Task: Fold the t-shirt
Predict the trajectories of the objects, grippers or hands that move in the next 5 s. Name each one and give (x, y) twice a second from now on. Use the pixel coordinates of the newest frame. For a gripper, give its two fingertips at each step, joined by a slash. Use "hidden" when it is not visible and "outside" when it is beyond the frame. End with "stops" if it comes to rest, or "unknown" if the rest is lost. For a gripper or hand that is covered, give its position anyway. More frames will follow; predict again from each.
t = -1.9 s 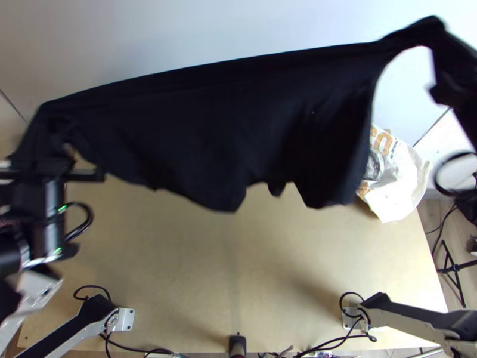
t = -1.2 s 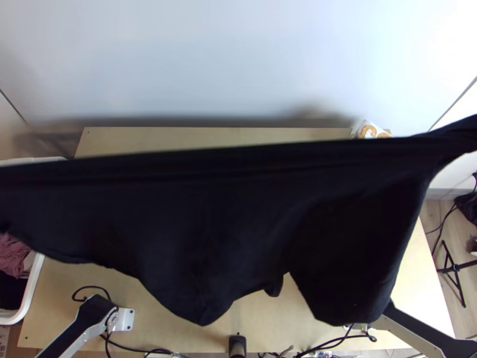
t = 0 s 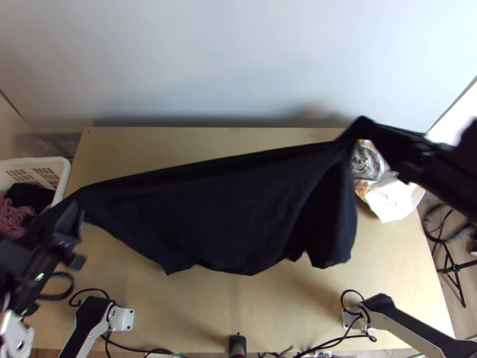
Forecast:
black t-shirt: (230, 207) (222, 203) (224, 197) (223, 188) stops
robot's left gripper: (87, 186)/(87, 186) (119, 162)/(119, 162) (138, 144)/(138, 144) (144, 130)/(144, 130) (139, 138)/(139, 138) (138, 156)/(140, 156) (117, 160)/(138, 153) (107, 167)/(129, 159) (99, 178)/(121, 169) (101, 188)/(123, 179) (105, 198)/(127, 190)
robot's right gripper: (362, 120)/(363, 120) (297, 124)/(298, 124) (285, 125)/(285, 125) (281, 110)/(282, 110) (251, 131)/(270, 126) (266, 153)/(289, 146) (289, 168)/(312, 162) (271, 174)/(291, 169) (272, 170)/(273, 169) (271, 131)/(271, 131) (270, 151)/(295, 141)

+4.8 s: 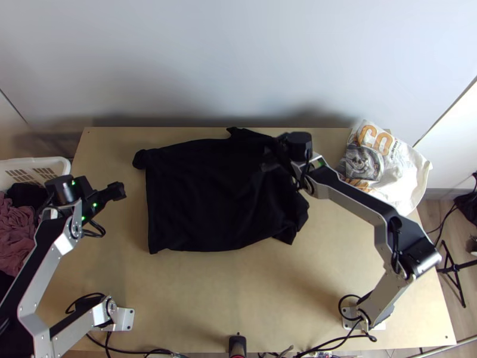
robot's left gripper: (102, 193)/(124, 185) (110, 206)/(134, 200) (117, 230)/(140, 226) (132, 243)/(154, 242) (148, 248)/(168, 249) (155, 243)/(175, 243) (153, 241)/(173, 240) (152, 239)/(172, 238) (152, 239)/(171, 238) (144, 240)/(165, 239) (145, 242)/(165, 241)
robot's right gripper: (264, 147)/(281, 137) (293, 156)/(320, 153) (295, 214)/(320, 210) (298, 236)/(323, 232) (297, 238)/(322, 235) (287, 242)/(311, 240) (270, 246)/(294, 241) (273, 240)/(297, 236) stops

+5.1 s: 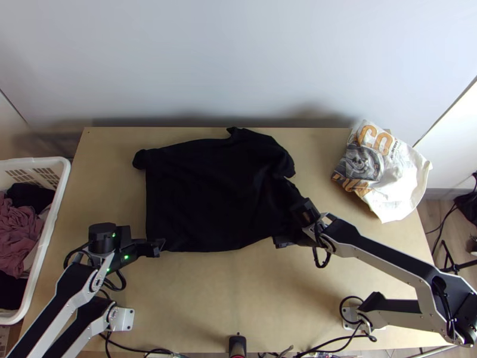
black t-shirt: (222, 192) (222, 192) (222, 191) (223, 191) (222, 189) (220, 180) (221, 173) (214, 169) (236, 189) (236, 187) (227, 179)
robot's left gripper: (145, 241)/(165, 241) (151, 239)/(171, 238) (151, 237)/(171, 236) (160, 237)/(160, 237) (162, 235)/(162, 235) (145, 219)/(145, 219) (107, 178)/(107, 178) (63, 126)/(63, 126) (34, 143)/(34, 143) (55, 164)/(55, 164) (83, 130)/(83, 130)
robot's right gripper: (273, 238)/(297, 234) (273, 238)/(297, 235) (275, 235)/(298, 232) (287, 230)/(292, 228) (291, 221)/(291, 221) (301, 214)/(301, 214) (321, 168)/(321, 168) (358, 105)/(358, 105) (443, 90)/(443, 90) (409, 106)/(409, 106) (310, 87)/(311, 87)

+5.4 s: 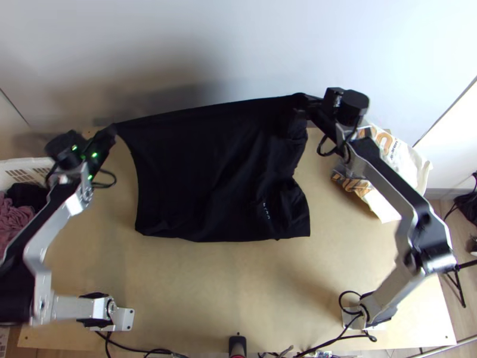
black t-shirt: (221, 173) (222, 180) (223, 188) (224, 194) stops
robot's left gripper: (114, 126)/(114, 126) (126, 129)/(126, 129) (144, 163)/(144, 163) (124, 199)/(141, 193) (114, 222)/(133, 215) (121, 228)/(139, 220) (129, 226)/(146, 220) (134, 226)/(151, 220) (151, 226)/(169, 227) (155, 231)/(170, 236) (147, 224)/(147, 224)
robot's right gripper: (301, 91)/(301, 91) (301, 102)/(301, 102) (296, 136)/(296, 136) (280, 192)/(300, 186) (294, 226)/(317, 217) (297, 251)/(318, 243) (293, 247)/(313, 242) (289, 233)/(309, 229) (285, 223)/(305, 223) (284, 226)/(304, 227) (293, 230)/(293, 230)

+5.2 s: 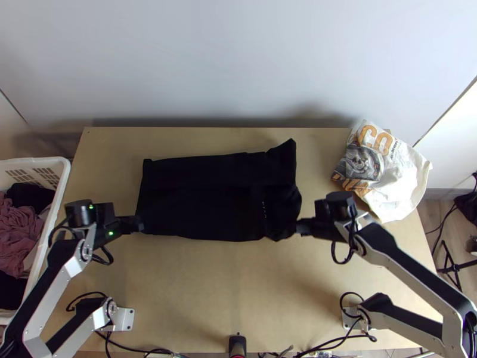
black t-shirt: (222, 195) (218, 185) (212, 179) (221, 177) (227, 178) (226, 178) (226, 179) (226, 179) (226, 179) (228, 181) (217, 185)
robot's left gripper: (138, 218)/(138, 218) (127, 203)/(127, 203) (115, 182)/(115, 182) (142, 170)/(142, 170) (148, 173)/(148, 173) (131, 183)/(146, 171) (126, 194)/(141, 179) (133, 189)/(146, 177) (142, 185)/(155, 174) (168, 189)/(171, 187) (143, 204)/(144, 204)
robot's right gripper: (290, 224)/(290, 224) (295, 177)/(295, 177) (299, 158)/(299, 158) (297, 155)/(297, 155) (303, 158)/(303, 158) (284, 171)/(303, 179) (290, 166)/(311, 173) (301, 159)/(323, 166) (307, 153)/(329, 161) (319, 143)/(341, 154) (323, 137)/(345, 148)

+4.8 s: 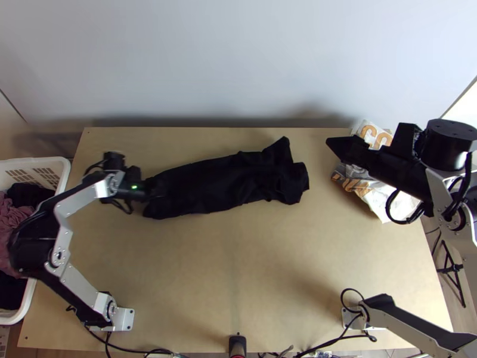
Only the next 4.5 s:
black t-shirt: (229, 183) (200, 189) (184, 193) (213, 187) (220, 187) (228, 187) (235, 186) stops
robot's left gripper: (163, 197)/(164, 196) (119, 216)/(119, 216) (132, 182)/(133, 181) (203, 172)/(204, 172) (254, 182)/(256, 182) (257, 160)/(275, 153) (222, 116)/(240, 103) (137, 149)/(156, 142) (104, 189)/(128, 186) (96, 211)/(119, 206)
robot's right gripper: (324, 138)/(345, 149) (322, 140)/(343, 151) (314, 151)/(336, 160) (317, 159)/(339, 169) (322, 173)/(343, 181) (320, 182)/(340, 191) (313, 185)/(336, 191) (277, 201)/(302, 200) (247, 220)/(271, 218) (229, 219)/(253, 220)

